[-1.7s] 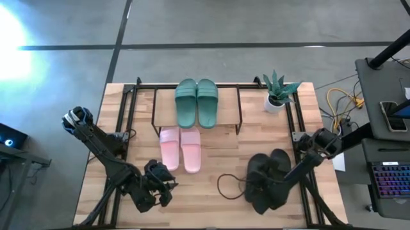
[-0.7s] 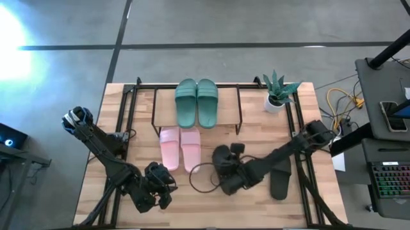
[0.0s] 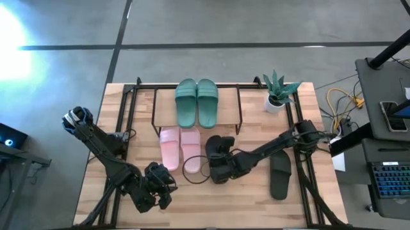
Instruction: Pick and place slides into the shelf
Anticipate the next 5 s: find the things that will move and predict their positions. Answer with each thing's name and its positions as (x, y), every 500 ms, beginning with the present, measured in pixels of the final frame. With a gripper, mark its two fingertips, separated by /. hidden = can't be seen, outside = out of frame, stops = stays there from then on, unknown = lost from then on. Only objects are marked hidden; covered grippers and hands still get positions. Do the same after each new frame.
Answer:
black slide: (280, 174) (280, 174) (280, 174) (280, 174) (280, 174) (280, 174) (279, 172) (274, 170) (263, 170) (242, 169) (238, 165)
robot's right gripper: (215, 150)/(216, 146) (213, 158)/(214, 150) (224, 171)/(224, 163) (265, 192)/(267, 184) (287, 191)/(291, 184) (284, 178)/(289, 172) (280, 168)/(284, 162) (276, 159)/(278, 156) (259, 160)/(259, 159) (238, 157)/(238, 157) (231, 156)/(231, 154)

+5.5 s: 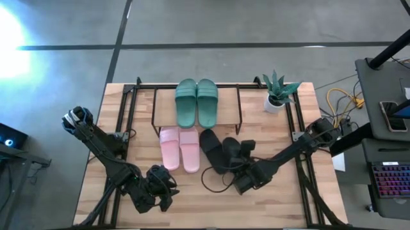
black slide: (214, 151) (213, 152) (212, 152) (208, 154) (206, 156) stops
black slide: (235, 161) (233, 156) (230, 153) (229, 156) (228, 159) (229, 163) (230, 168) (230, 168) (229, 164) (227, 157) (225, 152)
robot's left gripper: (177, 187)/(179, 191) (177, 187)/(179, 191) (177, 187)/(179, 192) (178, 187)/(180, 192) (178, 188)/(180, 192) (178, 188)/(180, 192) (178, 187)/(180, 192) (178, 187)/(180, 192) (178, 187)/(179, 192) (178, 187)/(180, 192) (185, 192)/(186, 195)
robot's right gripper: (235, 153)/(236, 149) (236, 144)/(236, 143) (230, 146)/(230, 146) (226, 149)/(227, 147) (228, 149)/(229, 145) (233, 164)/(233, 158) (245, 178)/(248, 172) (238, 199)/(238, 199) (234, 192)/(234, 192) (226, 179)/(226, 179) (233, 190)/(233, 189)

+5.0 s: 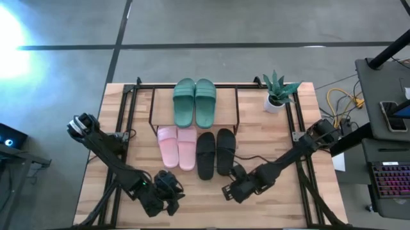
black slide: (206, 156) (206, 154) (206, 152) (207, 143) (207, 143) (206, 140) (206, 136) stops
black slide: (225, 152) (225, 152) (225, 152) (225, 152) (225, 151) (224, 145) (224, 141) stops
robot's left gripper: (183, 192)/(185, 195) (203, 189)/(203, 189) (207, 177)/(207, 177) (209, 168)/(209, 168) (207, 179)/(207, 179) (203, 180)/(203, 180) (199, 180)/(199, 180) (177, 179)/(177, 179) (164, 171)/(164, 171) (155, 155)/(155, 155) (155, 144)/(155, 144)
robot's right gripper: (232, 190)/(232, 190) (234, 187)/(234, 187) (228, 179)/(228, 179) (229, 170)/(229, 170) (229, 182)/(229, 181) (228, 164)/(228, 164) (227, 163)/(227, 163) (228, 165)/(228, 165) stops

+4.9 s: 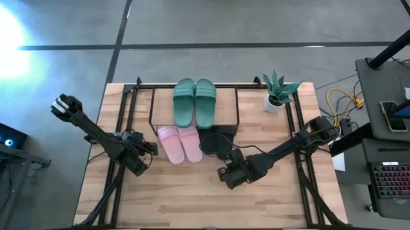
robot's left gripper: (155, 144)/(155, 144) (161, 142)/(161, 142) (163, 141)/(163, 141) (162, 148)/(162, 148) (152, 137)/(152, 137) (149, 125)/(149, 125) (152, 123)/(152, 123) stops
robot's right gripper: (227, 167)/(227, 167) (226, 167)/(226, 167) (226, 168)/(227, 168) (218, 175)/(218, 175) (212, 174)/(212, 174) (209, 173)/(209, 173) (201, 174)/(201, 174) (195, 166)/(195, 166) (192, 156)/(192, 156) (201, 167)/(201, 167) (199, 161)/(199, 161)

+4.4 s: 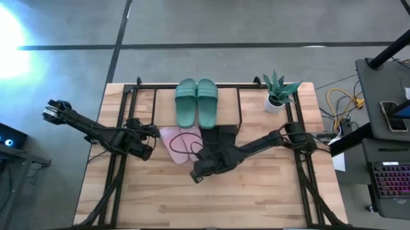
pink slide: (173, 142) (173, 141) (172, 141) (172, 141) (173, 139) (174, 136) stops
pink slide: (191, 139) (191, 135) (190, 130) (190, 130) (191, 130) (192, 129) stops
robot's left gripper: (154, 124)/(154, 124) (154, 124)/(154, 124) (155, 126)/(155, 126) (156, 126)/(156, 126) (157, 127)/(157, 127) (159, 128)/(159, 128) (160, 130)/(160, 130) (152, 129)/(152, 129) (150, 131)/(150, 131) (154, 128)/(154, 128) (164, 126)/(164, 126)
robot's right gripper: (200, 168)/(201, 168) (199, 162)/(200, 162) (195, 152)/(195, 152) (190, 170)/(190, 170) (178, 173)/(178, 173) (177, 162)/(177, 162) (173, 152)/(174, 152) (171, 162)/(171, 161) (189, 170)/(189, 169) (201, 157)/(201, 157) (204, 155)/(204, 155)

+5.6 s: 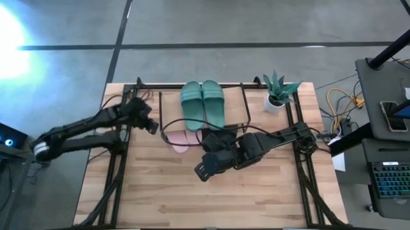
black slide: (211, 131) (212, 130) (214, 130) (214, 130) (214, 130) (215, 129) (218, 128) stops
black slide: (227, 138) (228, 138) (229, 138) (229, 138) (229, 138) (230, 138) (235, 138) stops
pink slide: (176, 133) (177, 133) (179, 130) (179, 130) (179, 130) (180, 129) (185, 125) stops
pink slide: (193, 127) (194, 127) (196, 125) (196, 125) (196, 125) (197, 124) (201, 121) stops
teal slide: (192, 105) (194, 105) (197, 103) (198, 103) (198, 103) (199, 102) (205, 101) stops
teal slide: (213, 105) (215, 104) (218, 102) (219, 102) (219, 102) (221, 102) (226, 101) stops
wooden shelf with black metal frame: (204, 111) (206, 110) (208, 108) (209, 108) (209, 108) (210, 108) (217, 106) stops
robot's left gripper: (158, 125)/(158, 125) (160, 131)/(160, 131) (165, 120)/(165, 120) (159, 122)/(159, 122) (161, 123)/(161, 123) (165, 124)/(165, 124) (175, 113)/(175, 113) (168, 112)/(168, 112) (165, 110)/(165, 110) (173, 113)/(173, 113) (177, 116)/(177, 116)
robot's right gripper: (204, 157)/(204, 157) (204, 154)/(204, 154) (205, 153)/(205, 153) (206, 151)/(206, 151) (206, 149)/(206, 149) (206, 149)/(206, 149) (207, 149)/(207, 149) (218, 138)/(219, 138) (221, 111)/(221, 111) (198, 121)/(198, 121) (198, 122)/(199, 122)

